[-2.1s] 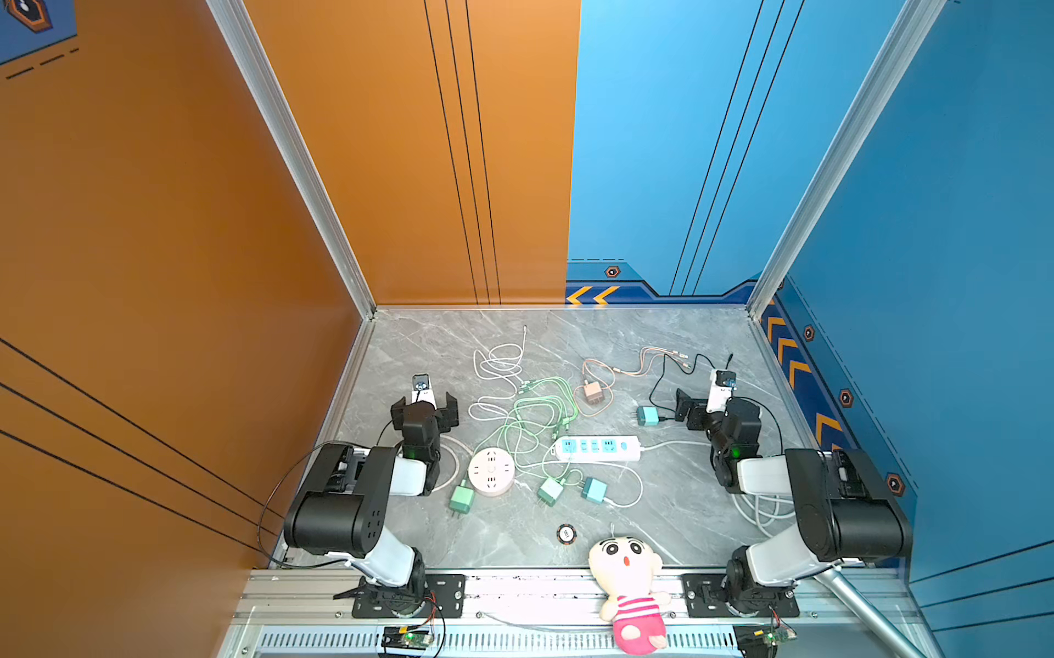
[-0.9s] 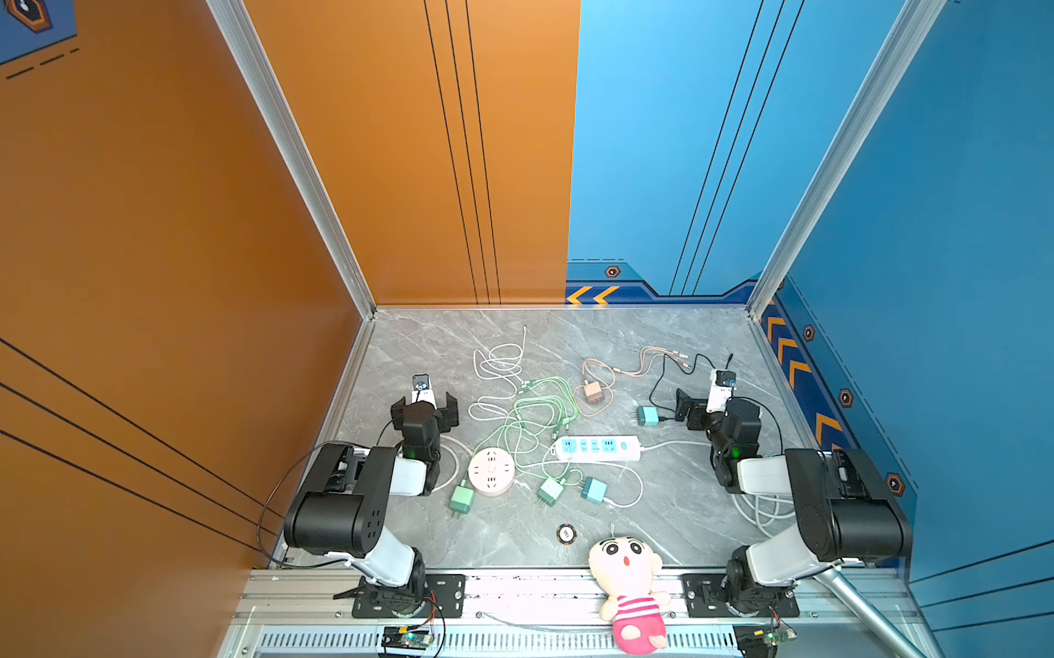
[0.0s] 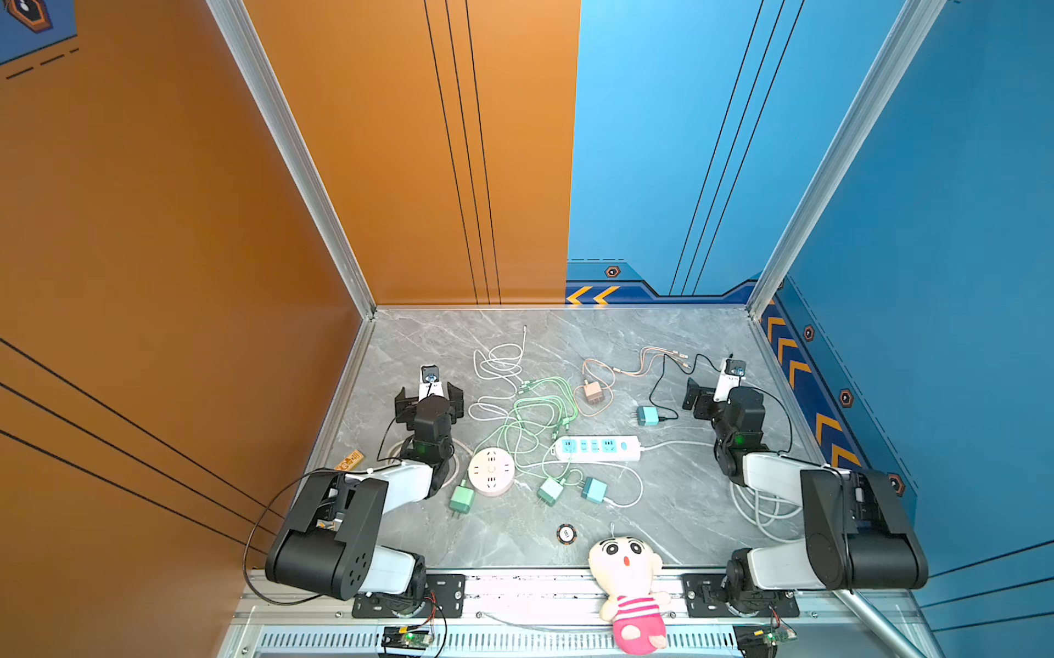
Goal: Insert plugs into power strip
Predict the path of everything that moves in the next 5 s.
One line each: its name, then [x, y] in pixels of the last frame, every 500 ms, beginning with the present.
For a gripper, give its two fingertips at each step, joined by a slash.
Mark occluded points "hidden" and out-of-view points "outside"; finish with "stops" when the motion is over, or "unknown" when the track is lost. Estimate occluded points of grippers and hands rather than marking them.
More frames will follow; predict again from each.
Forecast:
robot's left gripper: [406, 389]/[447, 385] [400, 360]/[446, 353] [407, 380]/[454, 373] [434, 384]/[482, 383] [453, 387]/[500, 391] [512, 372]/[553, 388] [553, 368]/[591, 383] [570, 380]/[601, 389] [620, 410]/[645, 432] [632, 405]/[654, 429] [637, 405]/[655, 426]
robot's right gripper: [690, 380]/[731, 385] [683, 368]/[727, 371] [667, 362]/[713, 358] [641, 368]/[685, 357] [640, 368]/[684, 357] [673, 367]/[722, 364] [698, 374]/[748, 378] [692, 381]/[739, 387] [703, 385]/[747, 399] [702, 391]/[743, 408] [702, 391]/[741, 409]

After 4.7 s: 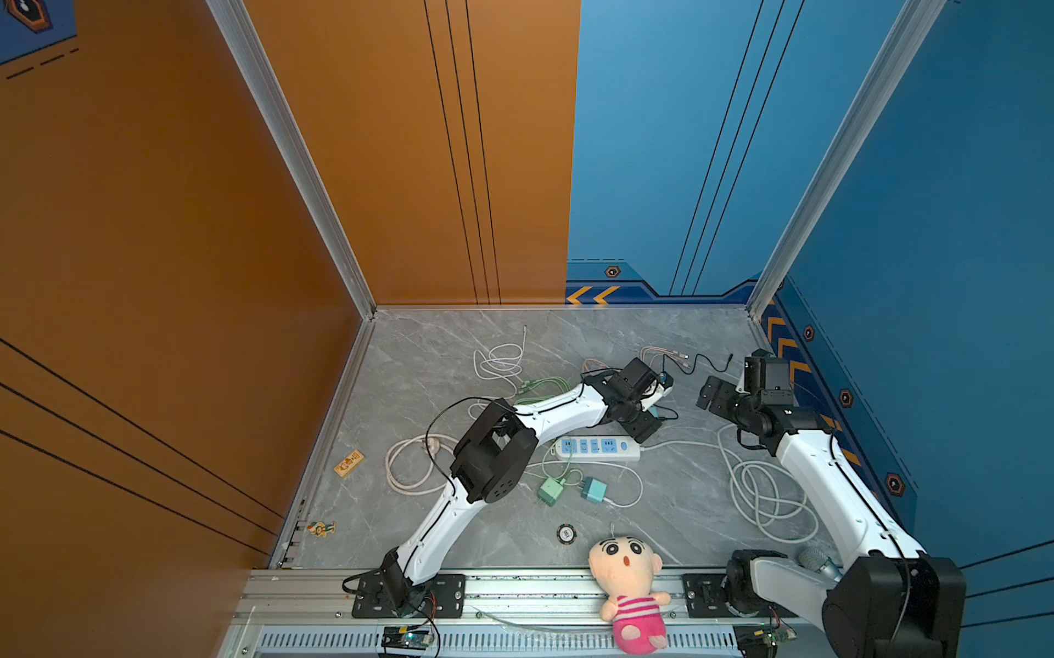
teal plug with black cable: [647, 416] hidden hidden [651, 411] [650, 403] stops
robot's left gripper: [634, 407]/[654, 430] [638, 405]/[655, 425] [637, 409]/[651, 426] [640, 410]/[650, 423] [631, 404]/[642, 415] [639, 399]/[650, 411] stops
robot's right gripper: [703, 391]/[743, 409] [701, 390]/[741, 409] [701, 391]/[741, 409] [698, 395]/[735, 413] [686, 399]/[720, 415] [668, 398]/[696, 411] [658, 401]/[683, 413] [656, 394]/[677, 405] [650, 397]/[666, 407] [648, 399]/[658, 405] [649, 394]/[656, 400]

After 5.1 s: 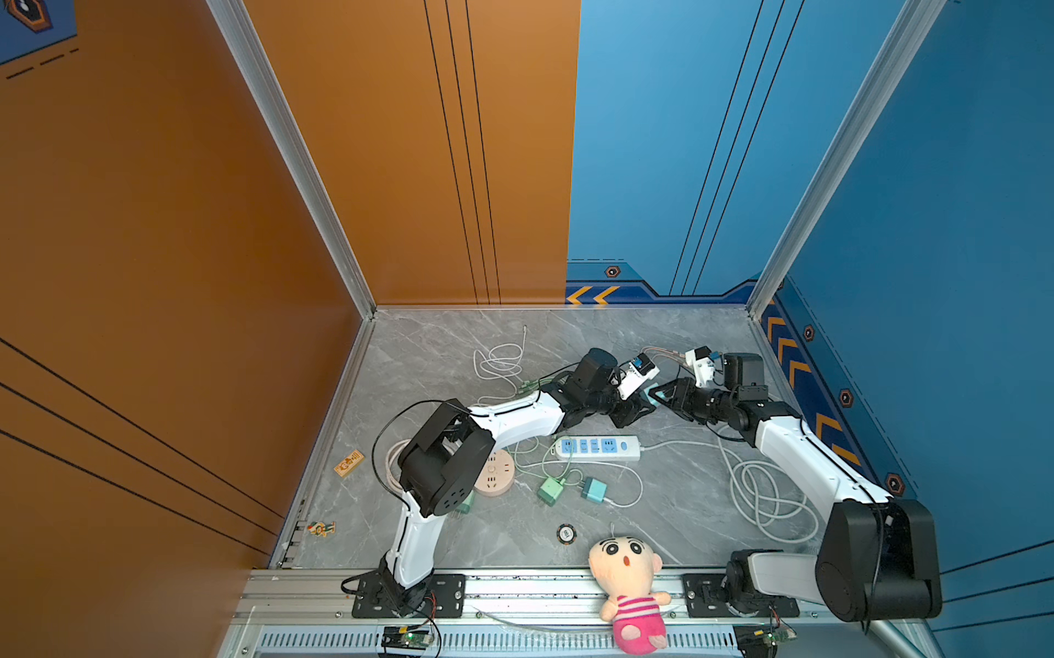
teal plug with black cable: [654, 396] [660, 396] [669, 392] [681, 390] [694, 391] [702, 392] [704, 392] [705, 391] [705, 390] [699, 392] [679, 398]
white rectangular power strip: [596, 447] [596, 447] [596, 447] [596, 447] [596, 447] [599, 446] [606, 442] [614, 437] [625, 429] stops
robot's left gripper: [645, 396]/[655, 409] [644, 391]/[657, 408] [630, 389]/[646, 407] [604, 417]/[619, 434] [604, 433]/[615, 455] [602, 435]/[613, 459] [602, 438]/[610, 457] [618, 428]/[625, 447] [632, 417]/[640, 436] [628, 413]/[640, 436] [604, 389]/[621, 412]
robot's right gripper: [650, 393]/[656, 398] [651, 392]/[657, 397] [662, 394]/[670, 398] [681, 389]/[690, 392] [699, 388]/[708, 391] [700, 388]/[710, 391] [701, 387]/[711, 391] [704, 387]/[713, 391] [704, 386]/[714, 390] [699, 388]/[709, 392] [681, 394]/[691, 396]

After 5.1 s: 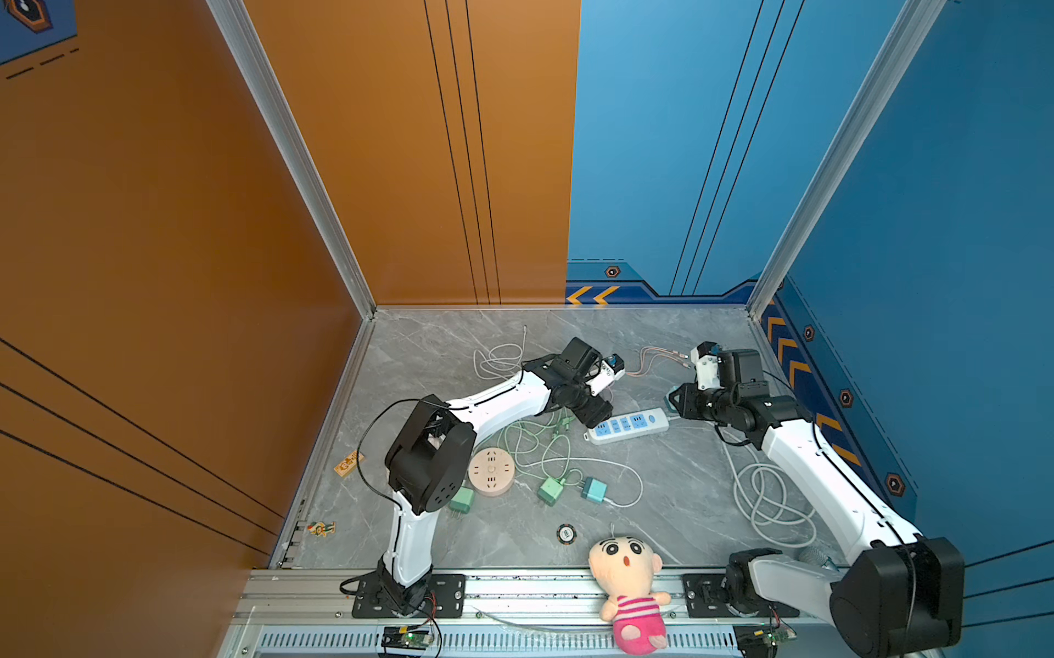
teal plug with black cable: [674, 400] [647, 385] [644, 383] [645, 390] [644, 390] [642, 387] [639, 387] [639, 385] [643, 383] [648, 380] [651, 377]
robot's left gripper: [591, 395]/[609, 416] [575, 393]/[595, 409] [564, 401]/[585, 415] [579, 417]/[600, 429] [588, 419]/[609, 430] [608, 405]/[622, 415] [624, 398]/[637, 408] [630, 393]/[641, 402] [635, 392]/[641, 397] [639, 374]/[646, 382] [639, 373]/[647, 383]
robot's right gripper: [671, 397]/[682, 398] [644, 388]/[653, 384] [642, 388]/[647, 381] [646, 394]/[650, 387] [641, 401]/[644, 393] [642, 392]/[644, 385] [640, 394]/[640, 386] [639, 392]/[640, 385] [644, 388]/[645, 381] [644, 388]/[645, 381] [653, 381]/[653, 375]

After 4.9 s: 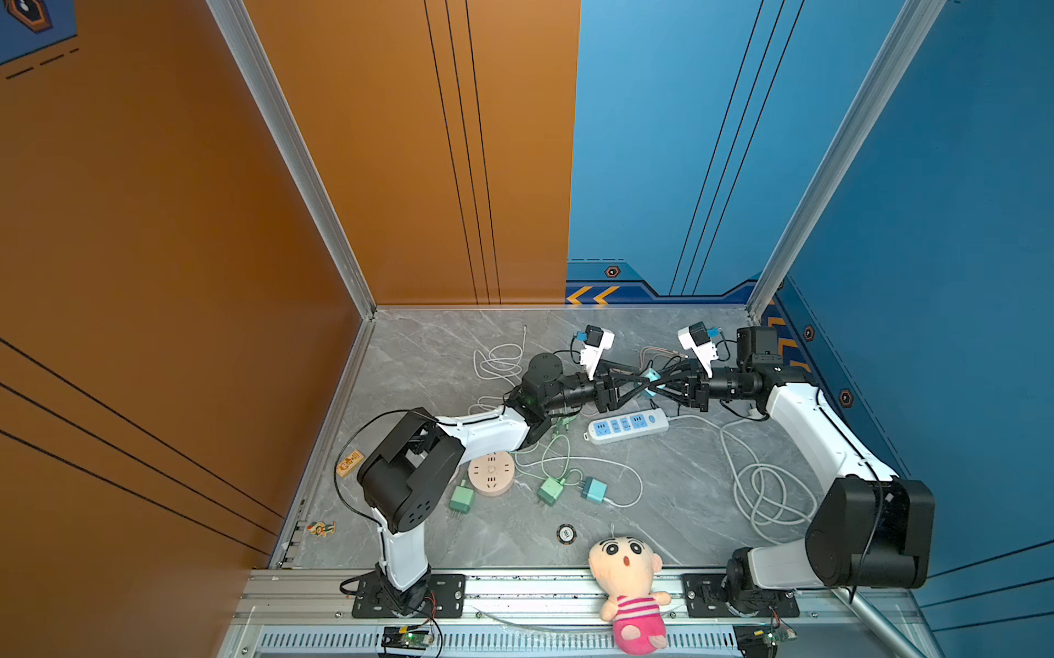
teal plug with black cable: [651, 378] [652, 374] [654, 370] [653, 366] [646, 344] [647, 360] [647, 366] [647, 365] [652, 372] stops
robot's left gripper: [641, 373]/[649, 382] [642, 374]/[650, 384] [650, 374]/[654, 380] [647, 372]/[650, 377] [638, 344]/[641, 348] [635, 367]/[638, 370] [641, 358]/[644, 362] [643, 364]/[645, 368] [646, 372]/[648, 376] stops
robot's right gripper: [650, 384]/[650, 378] [656, 376]/[656, 370] [656, 376]/[655, 371] [655, 376]/[655, 371] [665, 383]/[671, 377] [700, 336]/[710, 326] [663, 353]/[670, 346] [650, 368]/[654, 362] [655, 381]/[657, 375] stops

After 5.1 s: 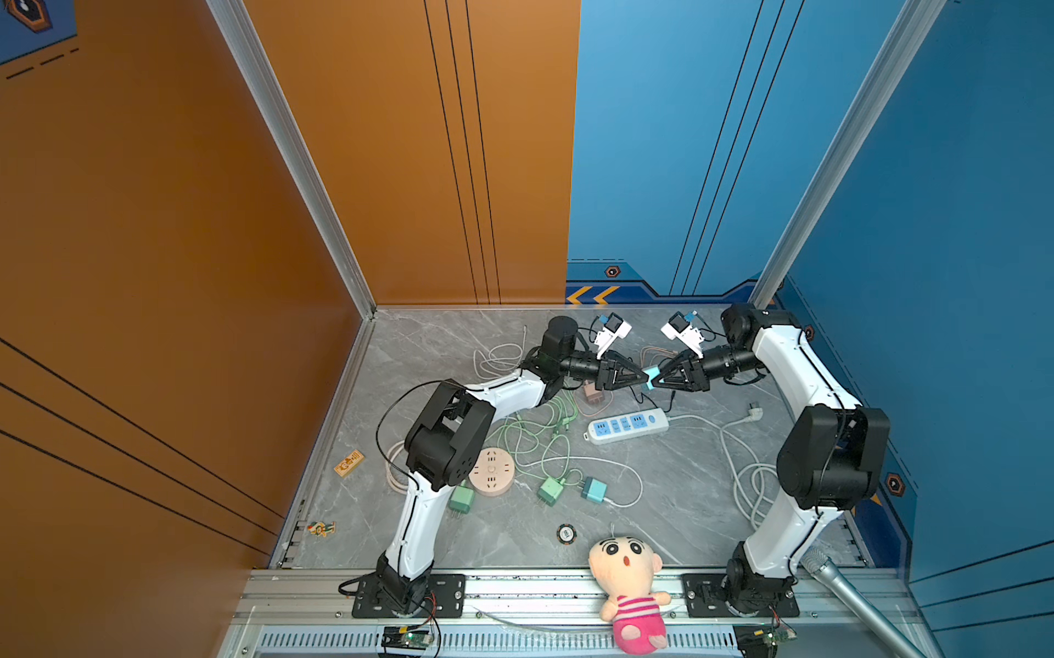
teal plug with black cable: [651, 375] [654, 383] [661, 386] [653, 394] [645, 404] stops
robot's left gripper: [648, 375]/[649, 379] [623, 355]/[632, 364] [596, 372]/[611, 380] [597, 398]/[612, 408] [594, 395]/[608, 403] [593, 395]/[607, 402] [591, 395]/[604, 402] [587, 405]/[600, 411] [585, 404]/[598, 410] [586, 405]/[599, 410] [591, 421]/[611, 434]
robot's right gripper: [652, 383]/[653, 378] [658, 384]/[661, 379] [668, 394]/[672, 388] [650, 400]/[653, 393] [652, 410]/[654, 402] [648, 415]/[648, 407] stops

